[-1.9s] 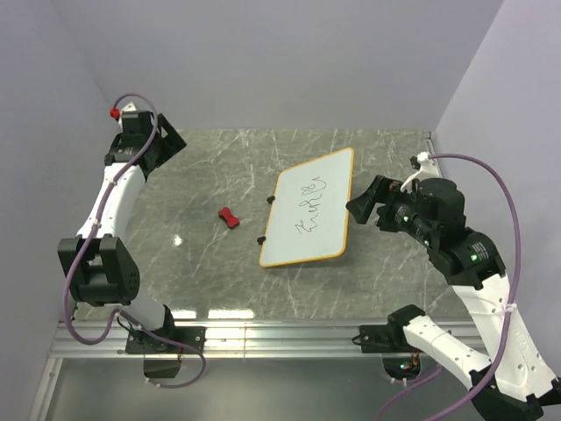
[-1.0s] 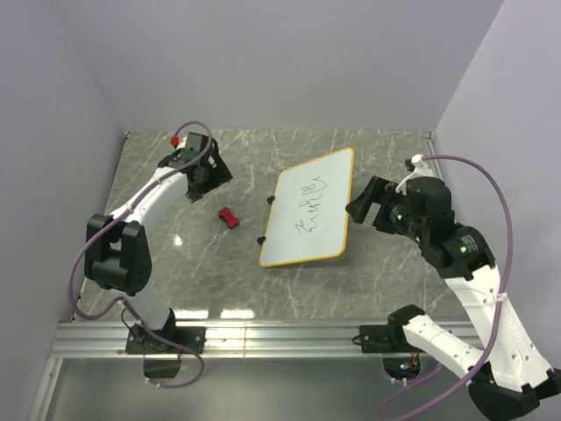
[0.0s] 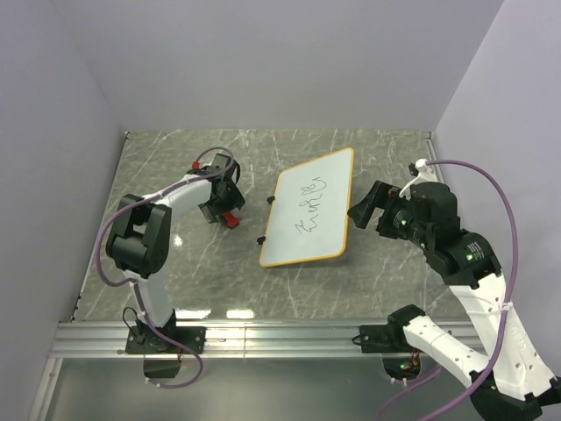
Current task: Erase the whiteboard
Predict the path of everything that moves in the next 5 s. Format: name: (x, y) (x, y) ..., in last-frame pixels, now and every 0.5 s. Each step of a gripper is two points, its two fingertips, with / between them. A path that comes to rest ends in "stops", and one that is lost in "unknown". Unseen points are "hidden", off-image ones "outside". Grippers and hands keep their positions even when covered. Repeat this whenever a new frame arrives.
red bone-shaped eraser: (229, 218) (229, 218) (259, 178) (298, 181) (322, 186) (307, 184) (318, 182) (330, 180) (295, 180) (303, 208) (310, 220)
robot's left gripper: (218, 220)/(238, 208) (230, 216)/(231, 215) (262, 174)/(262, 174) (317, 176)/(318, 176) (326, 190)/(327, 190) (306, 185)/(307, 185) (312, 179)/(313, 179) (330, 180)/(330, 180) (288, 182)/(288, 182) (304, 208)/(304, 208) (315, 223)/(316, 223)
robot's right gripper: (351, 210)/(380, 218) (345, 207)/(375, 214) (345, 184)/(373, 195) (336, 177)/(349, 183) (338, 182)/(341, 183) (339, 183)/(342, 185) (338, 183)/(341, 184) (339, 183)/(342, 184) (338, 182)/(341, 184) stops

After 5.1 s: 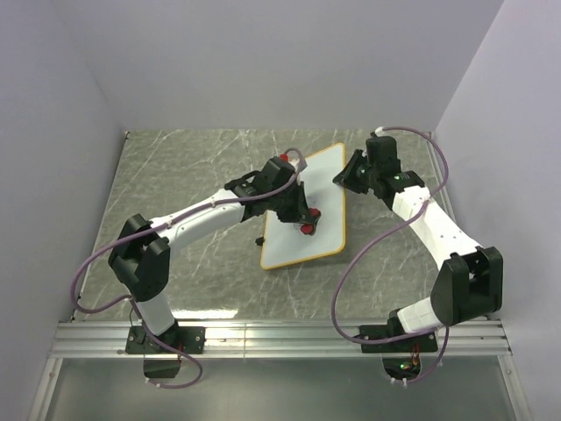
red bone-shaped eraser: (310, 221) (282, 224) (311, 227) (314, 221) (311, 212) (321, 196) (304, 198) (312, 203) (294, 201) (232, 225) (222, 235)
robot's left gripper: (311, 222)/(312, 221) (283, 224)/(284, 224) (317, 227)/(318, 227) (302, 234)/(303, 233) (300, 222)/(301, 222) (322, 197)/(323, 197) (298, 200)/(299, 200) (330, 206)/(330, 206) (291, 193)/(292, 193) (218, 217)/(219, 217) (199, 230)/(227, 222)
robot's right gripper: (335, 180)/(338, 182) (338, 185)/(341, 187) (336, 187)/(340, 188) (337, 187)/(340, 189) (336, 186)/(339, 188) (338, 188)/(341, 189) (338, 188)/(341, 189) (337, 187)/(340, 189) (333, 184)/(338, 186) (326, 182)/(348, 191) (342, 185)/(368, 195)

